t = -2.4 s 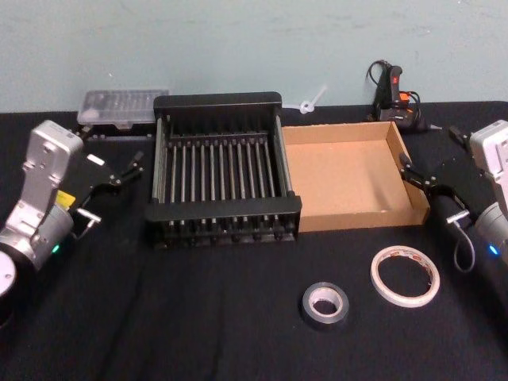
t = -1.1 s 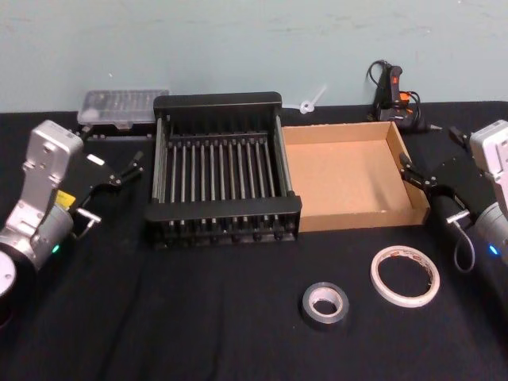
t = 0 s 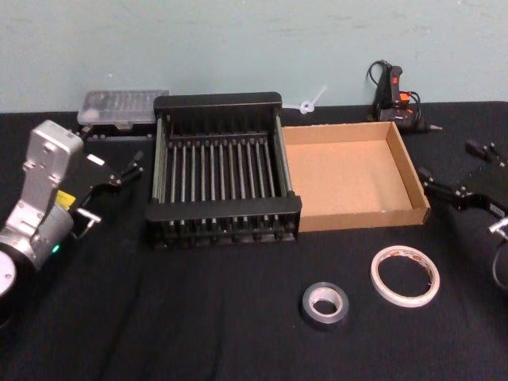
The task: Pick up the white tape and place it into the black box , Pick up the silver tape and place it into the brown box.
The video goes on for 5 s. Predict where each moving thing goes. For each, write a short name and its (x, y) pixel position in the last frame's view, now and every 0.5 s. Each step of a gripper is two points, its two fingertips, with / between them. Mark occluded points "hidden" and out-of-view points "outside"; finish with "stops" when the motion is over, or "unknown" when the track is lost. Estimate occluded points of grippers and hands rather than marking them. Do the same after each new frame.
robot's right gripper: (421, 168)/(465, 144) (420, 213)/(461, 188) (413, 239)/(452, 217) (407, 255)/(445, 235) (403, 264)/(440, 244) (403, 267)/(439, 247) (403, 269)/(438, 249) (402, 269)/(438, 248) (403, 269)/(438, 248) (406, 267)/(434, 250) (415, 262)/(427, 255)

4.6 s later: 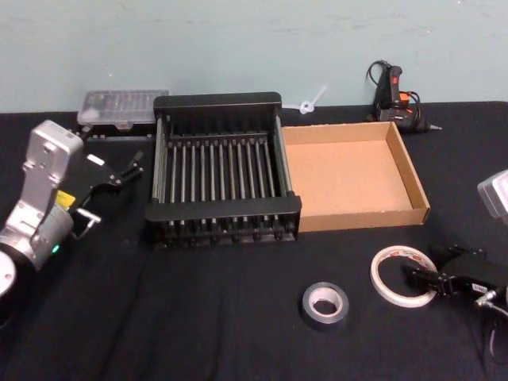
white tape roll: (405, 276) (405, 277) (406, 279) (406, 279) (405, 265) (403, 240) (380, 217) (351, 194) (322, 171) (293, 161) (264, 158)
robot's right gripper: (407, 266)/(433, 251) (417, 261)/(426, 256) (421, 260)/(425, 258) (420, 260)/(425, 258) (422, 250)/(427, 248) (423, 223)/(427, 220) (406, 191)/(411, 188) (371, 163)/(375, 160) (338, 150)/(342, 147) (309, 139)/(313, 136) (276, 137)/(280, 133)

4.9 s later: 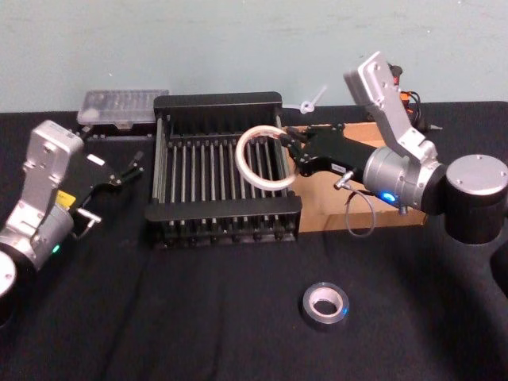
white tape roll: (268, 158) (252, 157) (252, 160) (249, 175) (247, 185) stops
robot's right gripper: (282, 136)/(286, 133) (265, 135)/(269, 132) (266, 135)/(270, 132) (260, 138)/(273, 127) (252, 145)/(280, 121) (253, 145)/(286, 117) (279, 141)/(314, 113) (322, 173)/(356, 142) (340, 221)/(371, 190) (336, 263)/(363, 228) (331, 285)/(355, 249)

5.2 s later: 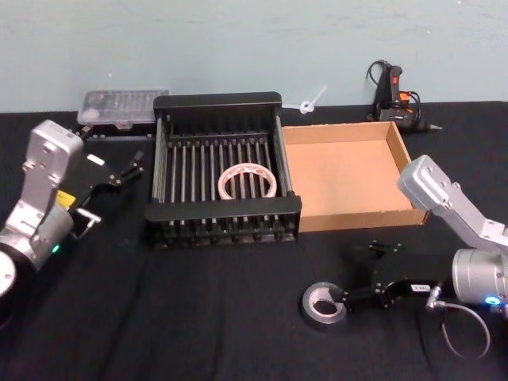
silver tape roll: (325, 306) (325, 306) (325, 306) (325, 306) (325, 306) (325, 306) (327, 304) (330, 302) (331, 297) (335, 264) (351, 197)
robot's right gripper: (330, 290)/(353, 254) (327, 299)/(348, 262) (322, 300)/(344, 264) (319, 302)/(341, 266) (319, 302)/(340, 266) (320, 300)/(339, 267) (324, 291)/(334, 274) (329, 286)/(333, 279) (329, 286)/(333, 279) (336, 249)/(341, 243) (357, 178)/(364, 173)

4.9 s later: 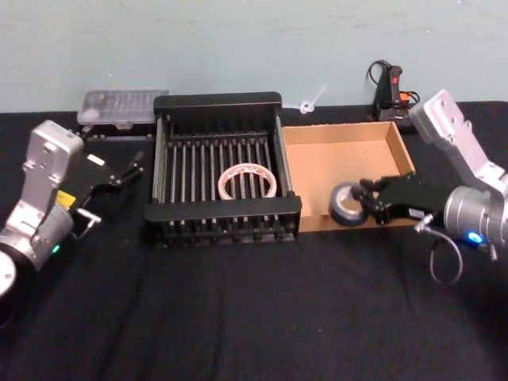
silver tape roll: (350, 204) (353, 171) (355, 170) (354, 171) (356, 190) stops
robot's right gripper: (354, 191)/(360, 186) (359, 158)/(366, 154) (362, 159)/(368, 155) (360, 159)/(368, 155) (350, 163)/(374, 151) (344, 167)/(380, 148) (361, 150)/(403, 130) (373, 148)/(418, 126) (368, 174)/(411, 152) stops

